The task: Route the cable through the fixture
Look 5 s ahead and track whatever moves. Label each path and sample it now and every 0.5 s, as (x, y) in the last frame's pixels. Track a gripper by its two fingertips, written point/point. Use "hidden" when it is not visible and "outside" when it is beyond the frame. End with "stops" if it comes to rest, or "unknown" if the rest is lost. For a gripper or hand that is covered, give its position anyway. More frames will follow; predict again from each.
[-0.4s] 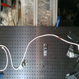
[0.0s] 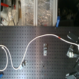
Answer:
white cable with red band: (28, 47) (28, 47) (27, 47) (27, 47) (27, 47) (27, 47) (27, 46) (26, 45) (26, 45) stops
robot gripper: outside outside outside (71, 61)/(69, 63) (70, 62)/(68, 64) (68, 60)/(67, 62) (69, 57)/(68, 59) (69, 51)/(67, 53) (67, 47)/(65, 49) (65, 46)/(64, 48) (65, 45)/(64, 47)

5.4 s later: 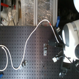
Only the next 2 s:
robot gripper: (64, 46)/(64, 48) (61, 47)/(61, 50) (59, 50)/(59, 53) (58, 53)/(58, 55) (59, 57)/(59, 59)

